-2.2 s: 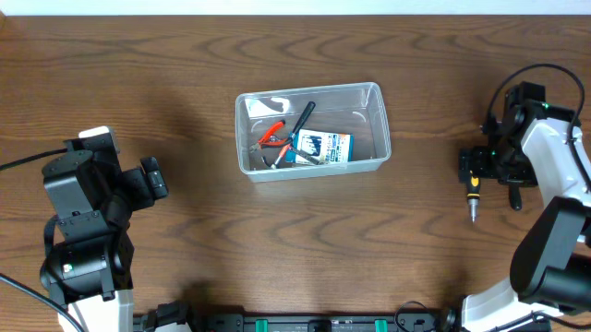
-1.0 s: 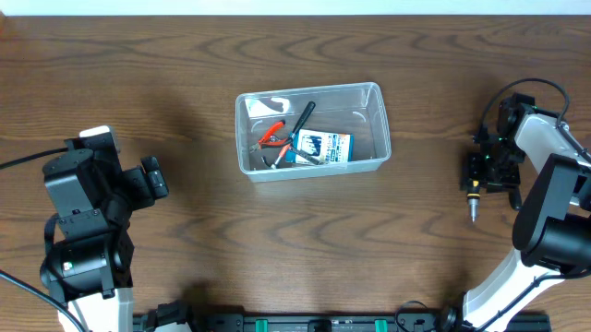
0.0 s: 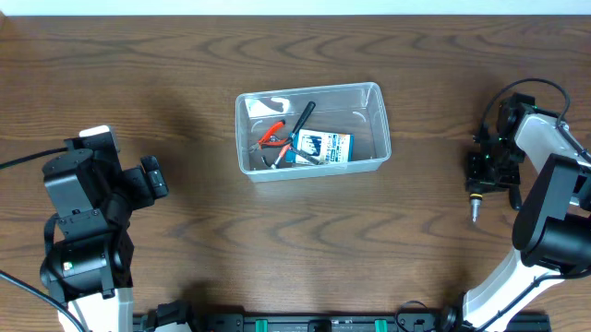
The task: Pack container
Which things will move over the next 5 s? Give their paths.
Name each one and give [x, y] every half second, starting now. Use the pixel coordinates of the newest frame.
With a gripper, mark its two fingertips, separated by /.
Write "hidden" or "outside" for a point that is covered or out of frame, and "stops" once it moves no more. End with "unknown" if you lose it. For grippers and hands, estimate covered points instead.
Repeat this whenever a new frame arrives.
stubby yellow and black screwdriver: [477, 195] [475, 188] [459, 148] [332, 124] [331, 140] [338, 156] [345, 168] stops
robot's right gripper: [470, 188]/[481, 190] [466, 179]/[478, 180] [446, 138]/[458, 135] [336, 134]/[340, 122] [336, 150]/[338, 139] [340, 162]/[344, 148] [346, 128]/[362, 103] [526, 101]/[589, 113] [543, 165]/outside [499, 180]/[549, 193] [497, 172]/[543, 180]

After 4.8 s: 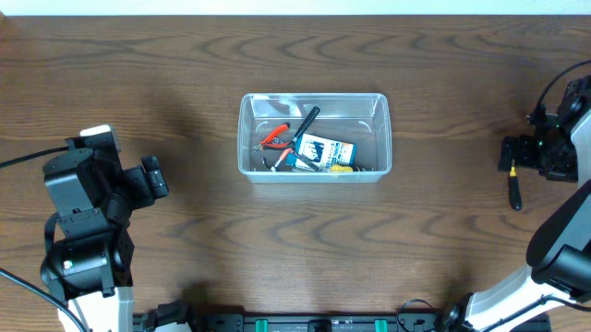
slim black-handled screwdriver: [513, 180] [513, 180] [512, 180] [508, 179] [509, 180] [497, 163] [420, 101] [349, 103] [346, 121] [343, 138] [343, 138]
robot's left gripper: [92, 170]/[148, 159] [92, 171]/[148, 159] [92, 171]/[148, 159] [92, 170]/[148, 159] [92, 169]/[148, 158] [92, 169]/[148, 158] [92, 169]/[147, 158] [92, 170]/[148, 158] [92, 170]/[148, 158] [94, 167]/[150, 157] [165, 150]/[214, 168]
robot's right gripper: [502, 168]/[550, 177] [488, 180]/[532, 188] [490, 184]/[524, 189] [503, 186]/[515, 188] [506, 186]/[513, 188] [492, 175]/[497, 176] [400, 84]/[404, 80] [354, 118]/[355, 113] [349, 140]/[352, 125] [347, 142]/[356, 105] [479, 74]/[536, 62]

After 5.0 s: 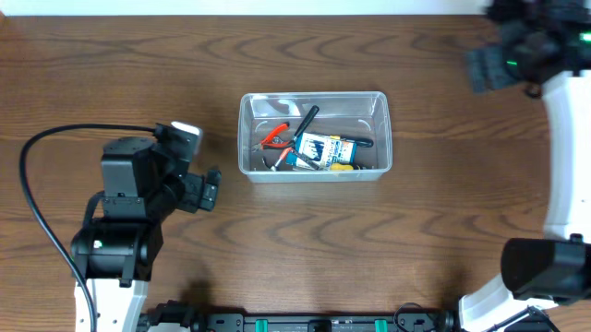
robot's left gripper: [165, 150]/[214, 168] [169, 168]/[222, 189] [126, 213]/[188, 220] [117, 216]/[180, 218] [117, 216]/[180, 218] [118, 216]/[181, 218] [118, 216]/[181, 218] [118, 217]/[180, 218] [118, 216]/[180, 218] [120, 221]/[181, 223] [134, 185]/[191, 184]
robot's right gripper: [479, 74]/[536, 62] [481, 165]/[544, 166] [473, 245]/[540, 245] [475, 249]/[542, 249] [473, 248]/[540, 247] [440, 170]/[498, 163] [426, 189]/[477, 186] [440, 183]/[490, 187] stops

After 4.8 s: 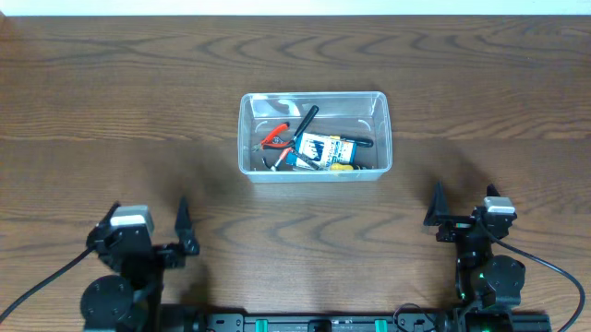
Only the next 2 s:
robot's left gripper: [122, 200]/[182, 197] [153, 183]/[205, 184] [172, 186]/[220, 193] stops

